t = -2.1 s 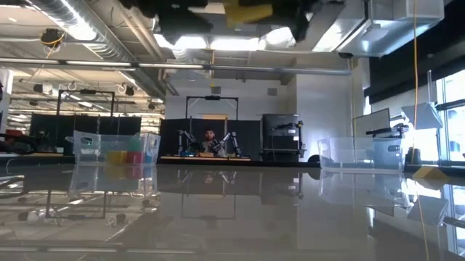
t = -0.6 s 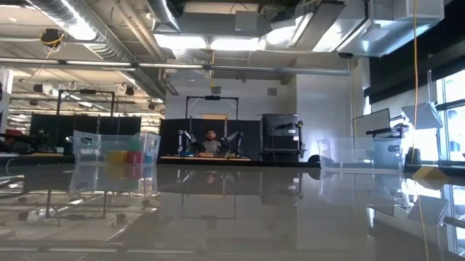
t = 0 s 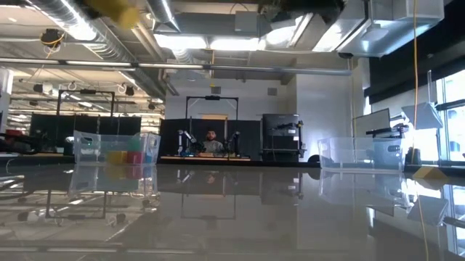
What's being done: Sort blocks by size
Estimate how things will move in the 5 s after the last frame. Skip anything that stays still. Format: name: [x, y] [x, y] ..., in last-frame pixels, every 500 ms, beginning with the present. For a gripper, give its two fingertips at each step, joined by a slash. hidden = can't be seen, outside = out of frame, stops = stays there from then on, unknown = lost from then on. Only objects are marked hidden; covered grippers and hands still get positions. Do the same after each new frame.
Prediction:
robot's left gripper: [111, 11]/outside outside outside outside outside outside [135, 42]/[116, 22] [167, 50]/[156, 31] [167, 50]/[157, 30] [171, 44]/[162, 24] [173, 42]/[162, 24]
robot's right gripper: outside/[284, 9] [296, 24]/[294, 46] [296, 25]/[294, 47] [295, 32]/[293, 52] [293, 59]/[291, 75] [372, 29]/[363, 56] outside outside outside outside outside

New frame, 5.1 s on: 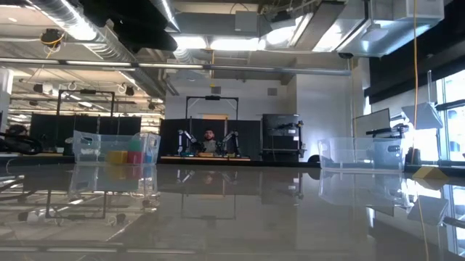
large blue cylinder block: hidden [351, 54] [289, 37] [271, 23] [253, 9] [245, 13] [100, 9] hidden hidden hidden hidden
robot's left gripper: [175, 44]/[164, 26] [183, 52]/[177, 36] [202, 35]/[195, 20] [242, 15]/[242, 11] [252, 3]/[254, 0] [246, 9]/[246, 7] [115, 10]/[99, 1] outside outside outside outside
robot's right gripper: outside [340, 47]/[336, 60] [287, 29]/[286, 43] [267, 3]/[266, 19] outside/[251, 12] outside/[258, 2] outside/[266, 4] outside/[262, 25] outside/[262, 27] stops

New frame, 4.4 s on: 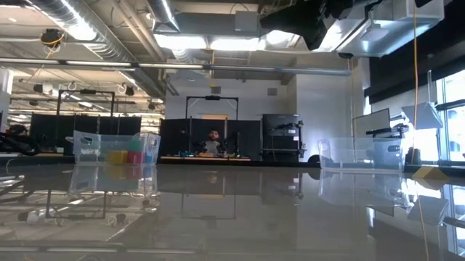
yellow triangular block: [430, 173] [430, 173] [430, 173] [430, 173] [430, 173] [430, 173] [430, 173] [409, 161] [359, 135] [338, 130] [340, 158]
robot's left gripper: outside outside outside outside [148, 93]/[130, 81] [175, 110]/[165, 107] [168, 120]/[158, 120] [164, 112]/[154, 111] [151, 70]/[142, 65] [142, 98]/[136, 93] [147, 94]/[143, 87]
robot's right gripper: outside/[262, 26] outside/[261, 28] [266, 1]/[262, 29] [301, 27]/[297, 50] [384, 111]/[387, 110] [426, 148]/[419, 143] [439, 177]/[424, 169] [432, 173]/[423, 170] [354, 132]/[353, 129] [332, 125]/[338, 123] [332, 132]/[343, 129]

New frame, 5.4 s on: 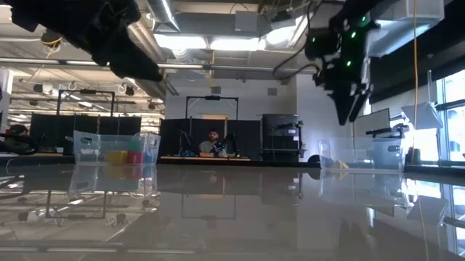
small yellow block: hidden hidden hidden hidden hidden hidden [445, 151] [385, 128] [347, 128] [343, 158] [346, 164]
robot's left gripper: [161, 79]/[157, 71] [166, 81]/[164, 75] [172, 89]/[171, 83] stops
robot's right gripper: [342, 124]/[351, 120] [390, 113]/[394, 111] [459, 137]/outside outside outside outside [440, 164]/[456, 161] [372, 128]/[383, 125] [335, 122]/[344, 120] [335, 128]/[349, 124] [350, 106]/[359, 108]

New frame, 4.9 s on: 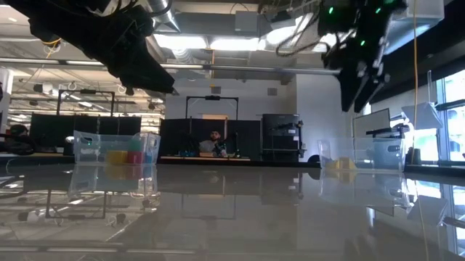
small pale yellow block: hidden hidden hidden hidden hidden [443, 102] [371, 112] [345, 117] [345, 135] [353, 160] [355, 165]
robot's right gripper: [344, 110]/[356, 111] [404, 84]/[405, 98] outside outside outside outside [368, 113]/[370, 113] [337, 115]/[343, 115] [337, 137]/[344, 135] [340, 123]/[351, 120] [376, 97]/[383, 104]

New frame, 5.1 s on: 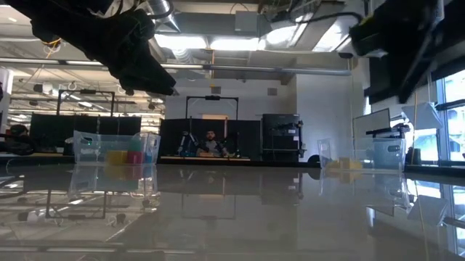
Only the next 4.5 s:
small blue block: hidden hidden hidden hidden hidden hidden hidden [446, 141] [370, 91] [351, 102]
robot's right gripper: [392, 93]/[399, 103] outside outside outside outside outside outside [448, 150]/[456, 151] [370, 89]/[376, 89] [350, 99]/[356, 98]

